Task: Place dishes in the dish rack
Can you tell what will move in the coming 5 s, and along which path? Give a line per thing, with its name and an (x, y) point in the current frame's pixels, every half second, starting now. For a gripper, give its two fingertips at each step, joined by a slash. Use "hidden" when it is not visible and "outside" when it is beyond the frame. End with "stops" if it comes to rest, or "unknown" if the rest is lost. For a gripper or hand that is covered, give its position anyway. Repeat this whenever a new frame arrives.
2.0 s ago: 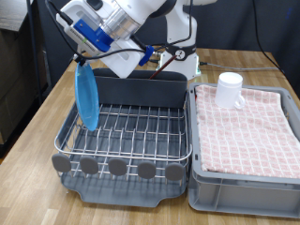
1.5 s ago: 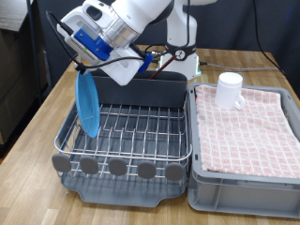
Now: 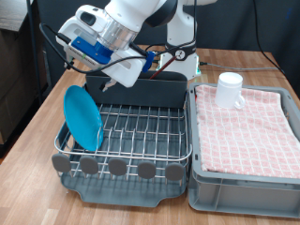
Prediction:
gripper: (71, 71)/(98, 88) (72, 63)/(104, 78) (76, 52)/(110, 66) (86, 49)/(121, 61) (133, 46)/(169, 51) (154, 44)/(189, 50) (193, 41)/(226, 45) (237, 41)/(268, 41) (243, 42)/(273, 41) (257, 42)/(284, 41) (248, 59)/(272, 58)

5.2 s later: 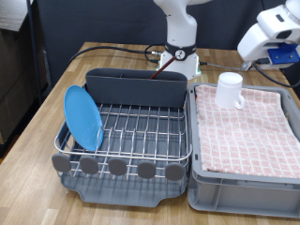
white mug: (230, 90) (230, 90) (230, 90) (230, 90) (230, 90) (230, 90) (231, 90) (233, 89) (236, 86) (237, 85) (234, 87)
gripper: (246, 68)/(269, 66) (247, 83)/(269, 78) (244, 89)/(264, 82) (237, 99)/(258, 92) (231, 104)/(252, 96) (231, 105)/(246, 100) (239, 103)/(240, 102) (243, 101)/(245, 100) (248, 97)/(250, 96) (249, 92)/(251, 92) (247, 96)/(249, 96)

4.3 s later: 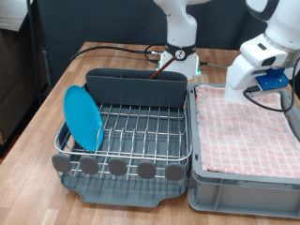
white mug: (238, 84) (235, 86) (232, 88) (213, 86) (206, 87) (201, 94) (199, 99) (197, 103) (192, 112) (183, 130) (179, 148)
gripper: (250, 95)/(252, 95) (249, 94)/(251, 94) (241, 98)/(243, 98) (221, 95)/(224, 95) (215, 95)/(218, 95) (209, 98)/(212, 99) (207, 102)/(211, 103) (203, 110)/(207, 110) (198, 118)/(202, 118) (187, 139)/(190, 139) (183, 158)/(187, 159)

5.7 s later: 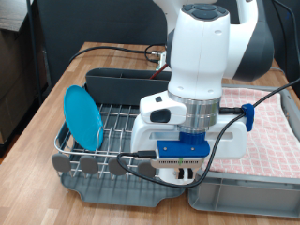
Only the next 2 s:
white mug: (177, 165) (176, 173) (176, 177) (175, 181) (174, 186)
gripper: (181, 177)/(185, 177) (181, 184)/(184, 184) (180, 187)/(184, 187) (170, 187)/(195, 187) (166, 179)/(207, 177)

